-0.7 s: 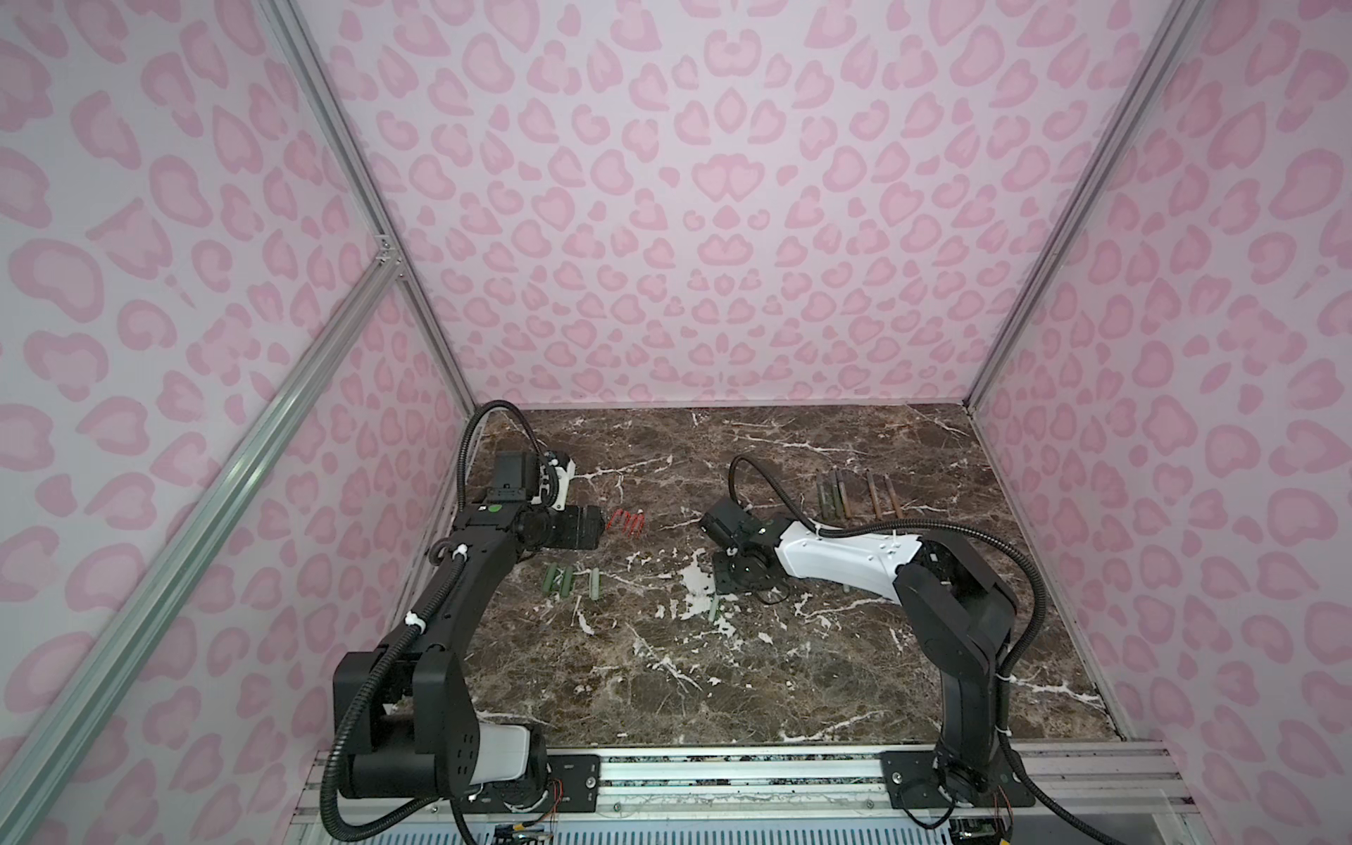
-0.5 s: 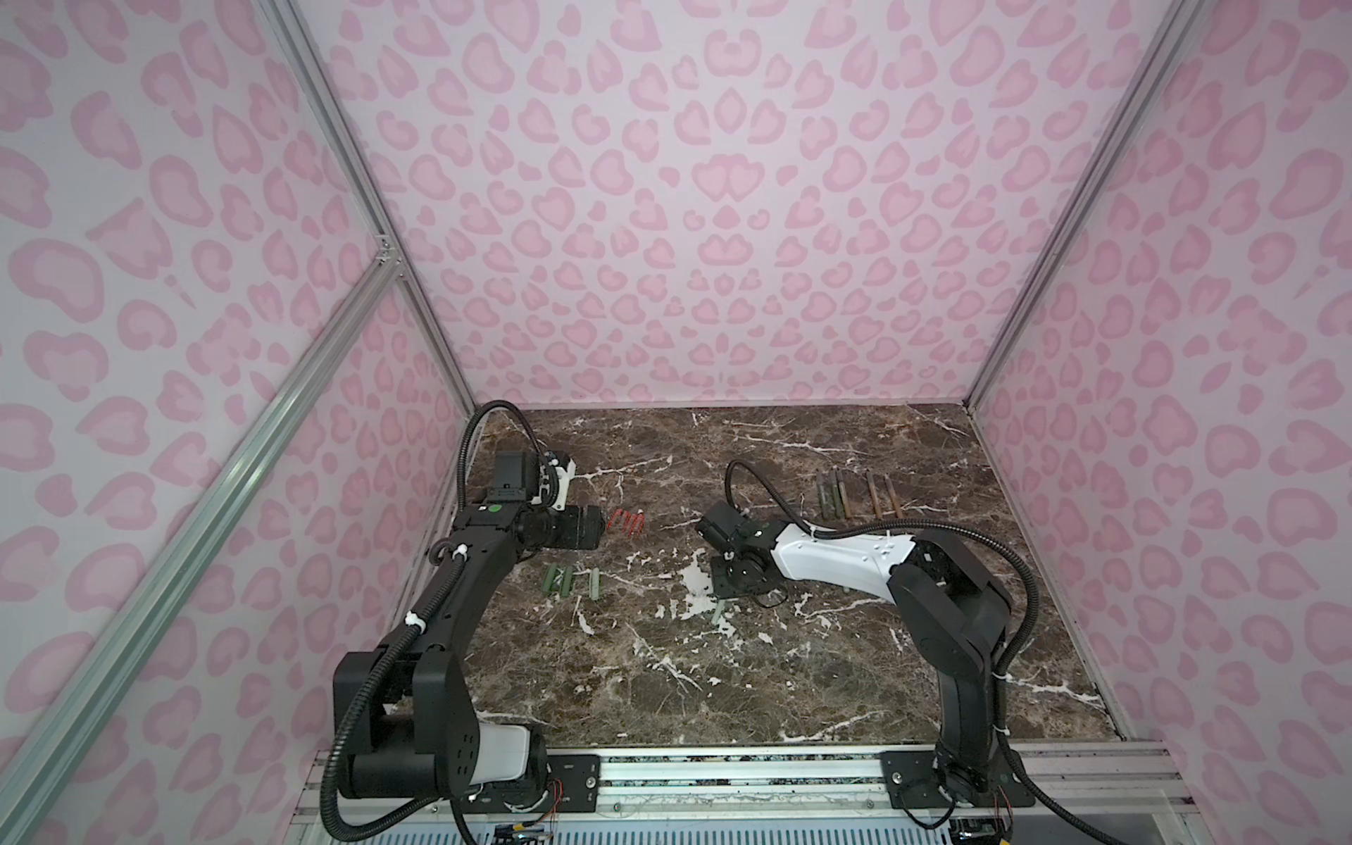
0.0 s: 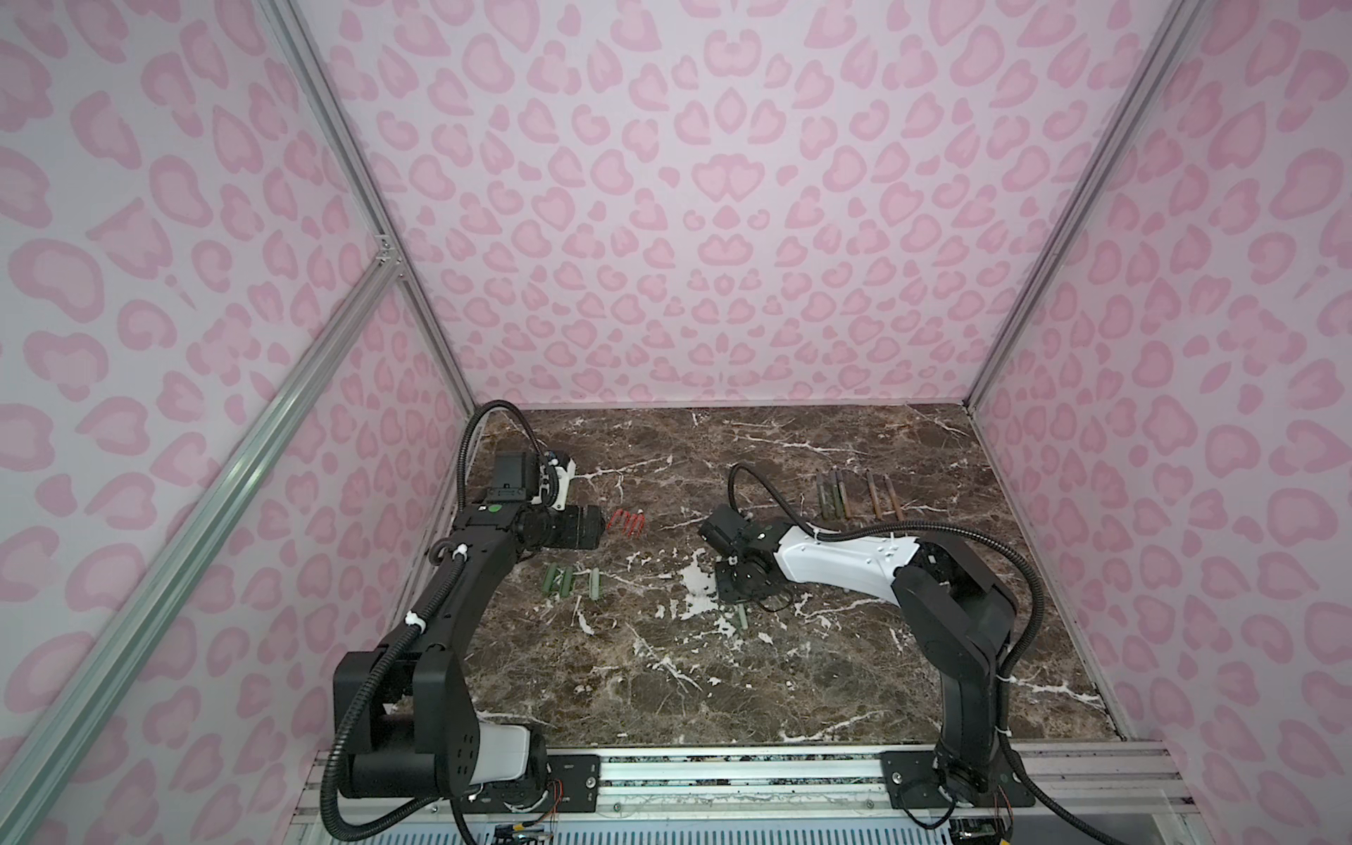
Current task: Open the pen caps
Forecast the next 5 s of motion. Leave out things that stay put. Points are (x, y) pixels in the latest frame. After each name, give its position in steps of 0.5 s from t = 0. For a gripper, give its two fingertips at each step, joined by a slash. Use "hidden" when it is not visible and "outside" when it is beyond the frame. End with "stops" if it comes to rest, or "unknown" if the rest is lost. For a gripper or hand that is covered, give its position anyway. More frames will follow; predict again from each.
light green pen: (737, 602) (732, 594) (689, 549) (656, 537) (647, 542) (643, 546) (684, 569) hidden hidden hidden (824, 568)
light green pen cap: (741, 617) (737, 611) (686, 544) (649, 520) (641, 526) (637, 531) (621, 517) hidden hidden hidden (617, 581)
robot's left gripper: (554, 524)/(603, 526) (559, 524)/(607, 525) (607, 518)/(640, 509) (633, 519)/(651, 511) (641, 516)/(644, 514) (636, 516)/(639, 514) (616, 504)/(620, 503) (618, 563)/(623, 562) (617, 584)/(623, 583) (608, 579)/(625, 578) (581, 536)/(628, 542)
robot's right gripper: (732, 592)/(742, 591) (735, 599)/(738, 598) (693, 555)/(696, 554) (651, 548)/(654, 547) (644, 549)/(648, 547) (642, 554)/(645, 552) (684, 587)/(687, 585) (745, 552)/(749, 552) (796, 549)/(800, 549) (816, 556)/(820, 556) (821, 561)/(828, 562)

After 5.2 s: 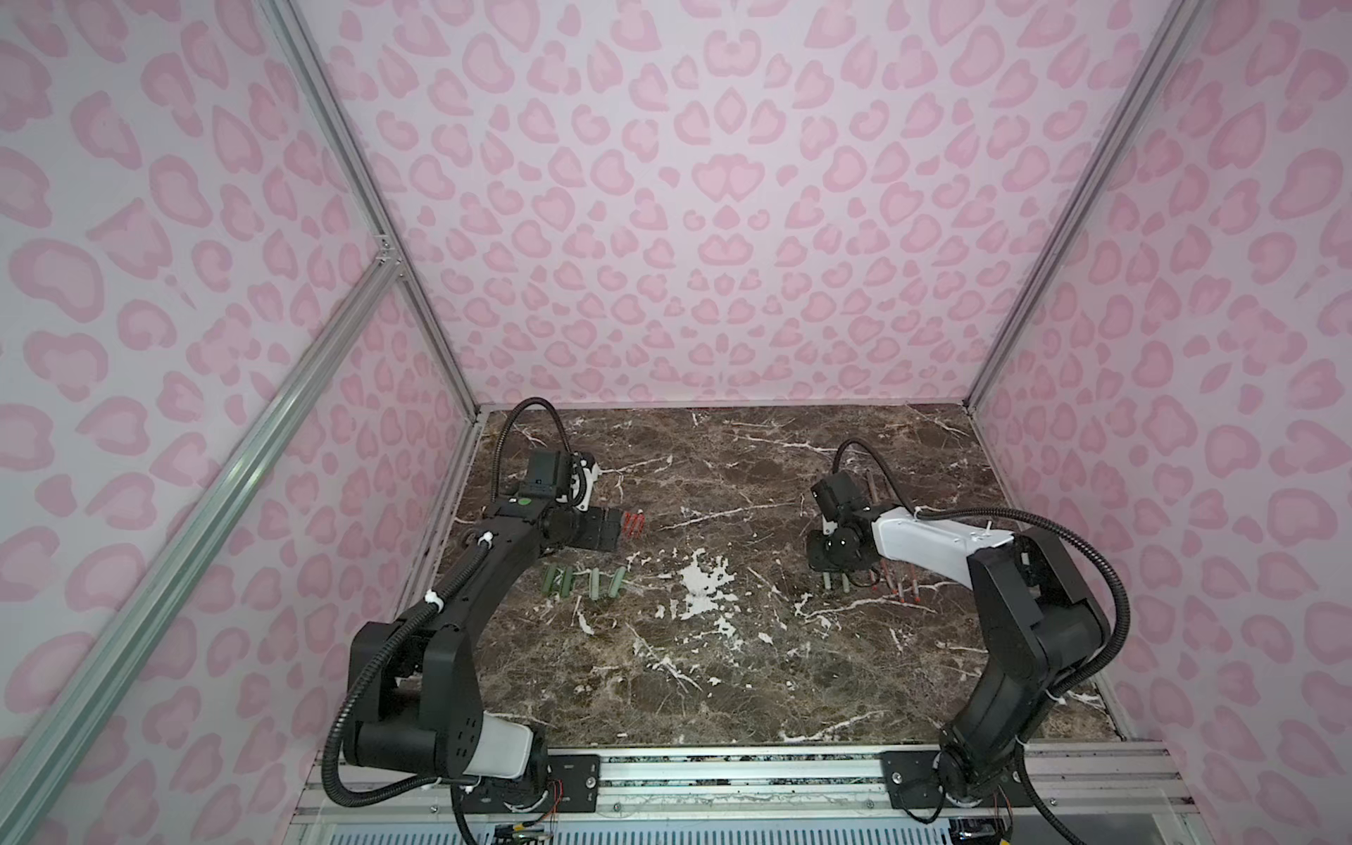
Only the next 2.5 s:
robot's left gripper: (568, 524)/(618, 530) (546, 512)/(597, 515) (541, 523)/(591, 527) (532, 522)/(583, 522) (523, 517)/(574, 514) unknown
robot's right gripper: (820, 561)/(829, 562) (820, 540)/(839, 540) (851, 508)/(905, 508) (902, 530)/(957, 534) (896, 526)/(948, 533) unknown

